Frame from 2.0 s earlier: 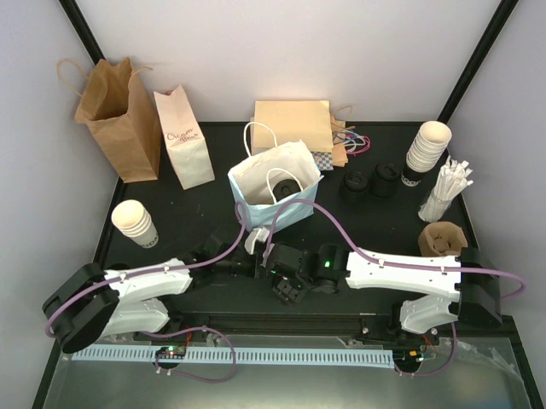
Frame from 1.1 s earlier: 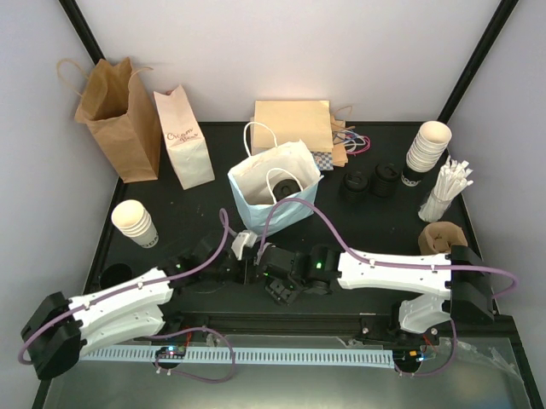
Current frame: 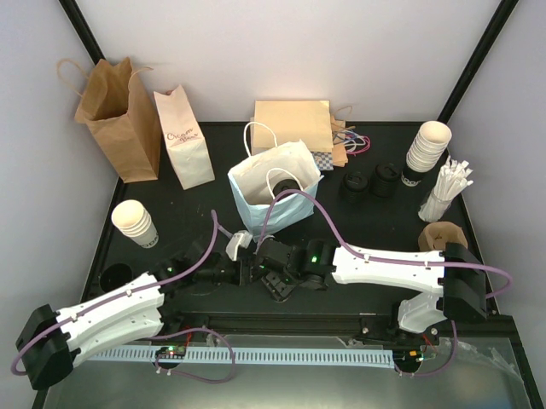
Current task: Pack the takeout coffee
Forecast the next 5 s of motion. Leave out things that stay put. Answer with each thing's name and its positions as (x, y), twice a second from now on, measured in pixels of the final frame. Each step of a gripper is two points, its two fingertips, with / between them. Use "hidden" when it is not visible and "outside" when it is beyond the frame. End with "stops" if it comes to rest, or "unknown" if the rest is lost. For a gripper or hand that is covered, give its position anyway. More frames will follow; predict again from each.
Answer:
robot's right gripper: (269, 283)/(287, 267) (269, 284)/(287, 267) (269, 284)/(287, 267) (270, 283)/(288, 266) (272, 283)/(289, 266) (272, 282)/(290, 265) (272, 282)/(290, 265) (272, 282)/(289, 265) (270, 283)/(290, 263) (276, 284)/(301, 260) (283, 279)/(310, 256)

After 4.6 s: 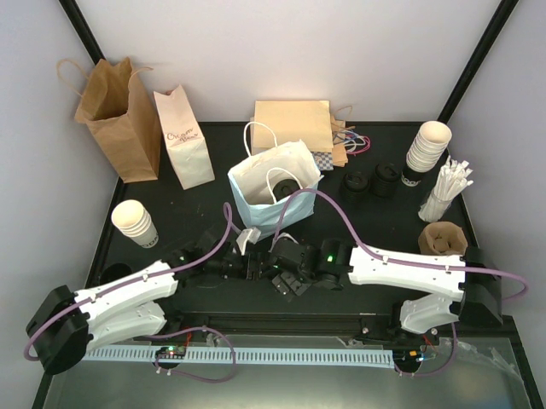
robot's left gripper: (267, 269)/(277, 269) (260, 268)/(273, 269) (256, 264)/(273, 270) (261, 262)/(288, 280) (269, 263)/(295, 284) (265, 261)/(293, 281) (265, 261)/(295, 279) (267, 263)/(294, 277) (267, 263)/(292, 276) stops
robot's right gripper: (280, 283)/(306, 260) (285, 275)/(313, 254) (296, 261)/(324, 249) (302, 260)/(330, 251) (301, 272)/(325, 266) (301, 269)/(318, 268) (303, 266)/(318, 265) (301, 267)/(314, 266) (297, 271)/(310, 270) stops

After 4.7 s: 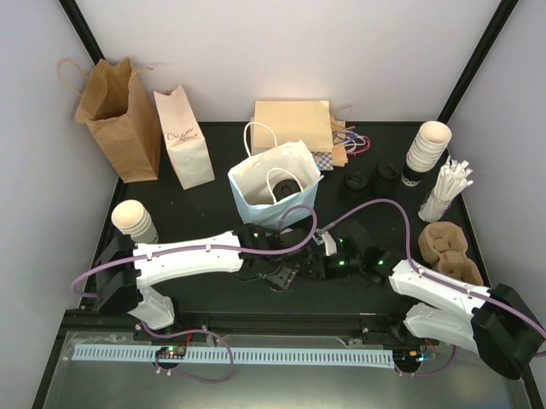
robot's left gripper: (265, 263)/(289, 276) (266, 262)/(288, 276) (268, 261)/(288, 278) (268, 261)/(289, 278) (266, 261)/(286, 278) (269, 260)/(290, 276) (271, 257)/(298, 278) (272, 254)/(299, 276) (236, 240)/(267, 254) (221, 246)/(251, 251) (220, 246)/(248, 250)
robot's right gripper: (294, 272)/(303, 272) (297, 263)/(306, 262) (295, 264)/(301, 264) (293, 264)/(298, 264) (290, 265)/(293, 265) (297, 254)/(308, 253) (308, 254)/(321, 252) (308, 256)/(322, 253) (302, 252)/(324, 243) (284, 266)/(309, 244) (278, 273)/(302, 248)

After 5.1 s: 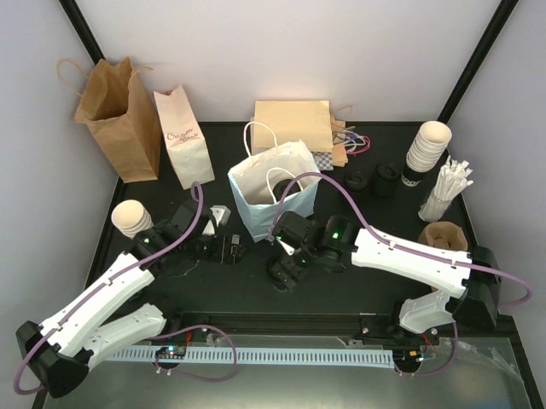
robot's left gripper: (219, 245)/(248, 248) (218, 244)/(246, 247) (217, 246)/(245, 249) (216, 246)/(244, 249) (216, 246)/(244, 248) (216, 245)/(244, 248) (216, 246)/(244, 249) (217, 246)/(244, 249) (216, 246)/(244, 249) (212, 242)/(240, 245) (208, 239)/(236, 242)
robot's right gripper: (277, 276)/(301, 250) (274, 281)/(296, 254) (275, 284)/(297, 256) (271, 283)/(291, 257) (270, 280)/(291, 254) (270, 279)/(288, 256) (270, 280)/(288, 256) (270, 280)/(287, 257) (272, 277)/(287, 256) (275, 273)/(291, 251) (276, 271)/(292, 250)

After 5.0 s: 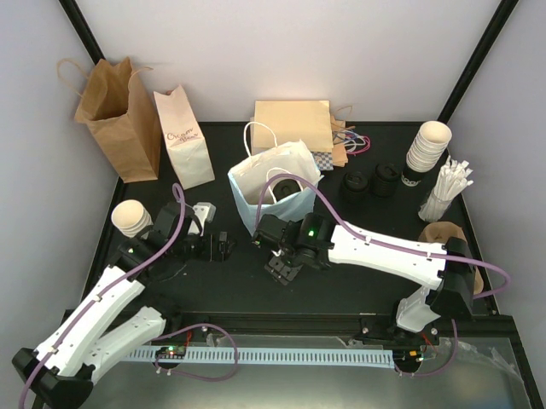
black lidded coffee cup: (282, 268) (286, 272) (286, 272) (277, 260) (259, 235) (256, 172) (285, 156) (289, 177) (288, 189) (293, 192) (294, 206)
robot's left gripper: (208, 239)/(236, 242) (207, 237)/(236, 239) (207, 237)/(236, 239) (203, 231)/(232, 232) (191, 210)/(224, 212) (198, 178)/(231, 182) (223, 168)/(252, 178) (224, 163)/(251, 179) (238, 162)/(256, 179) (257, 164)/(263, 172) (264, 170)/(264, 170)
robot's right gripper: (276, 271)/(292, 250) (281, 278)/(296, 257) (281, 278)/(296, 257) (282, 275)/(297, 254) (261, 243)/(279, 220) (260, 175)/(286, 154) (290, 152)/(318, 137) (284, 188)/(307, 172) (288, 196)/(311, 181) (293, 196)/(316, 180) (294, 212)/(315, 196)

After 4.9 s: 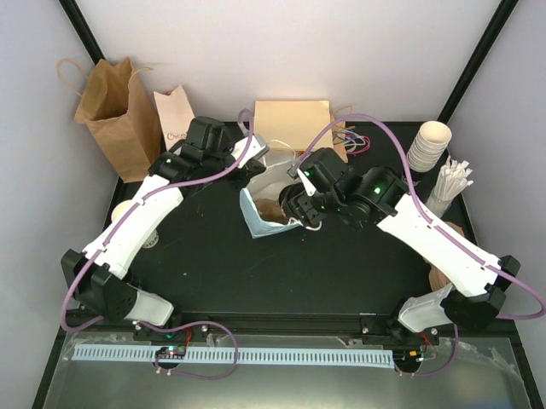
light blue paper bag: (276, 194) (281, 235) (280, 255) (278, 267) (281, 270) (285, 272) (288, 271) (291, 270) (292, 270) (292, 269) (291, 265)
black lidded coffee cup: (295, 201) (288, 241) (277, 250) (269, 265) hidden hidden hidden hidden hidden hidden hidden
black lidded coffee cup: hidden hidden hidden (296, 258) (296, 268) (296, 279) (297, 278) (299, 277) hidden hidden hidden
brown pulp cup carrier: (277, 210) (275, 232) (275, 247) (279, 255) hidden hidden hidden hidden hidden hidden hidden
robot's left gripper: (264, 169)/(264, 170) (262, 201)/(262, 201) (261, 231)/(261, 231) (260, 236)/(260, 236) (257, 229)/(263, 245) (218, 188)/(245, 206) (215, 197)/(241, 197) (239, 202)/(255, 199) (260, 211)/(273, 208) (265, 213)/(276, 210) (268, 217)/(276, 215)
robot's right gripper: (294, 207)/(316, 191) (288, 251)/(307, 231) (278, 275)/(296, 251) (265, 280)/(281, 255) (267, 287)/(280, 263) (270, 287)/(282, 263) (274, 282)/(285, 258) (275, 280)/(286, 257) (275, 279)/(285, 256) (275, 279)/(283, 256) (274, 276)/(280, 254)

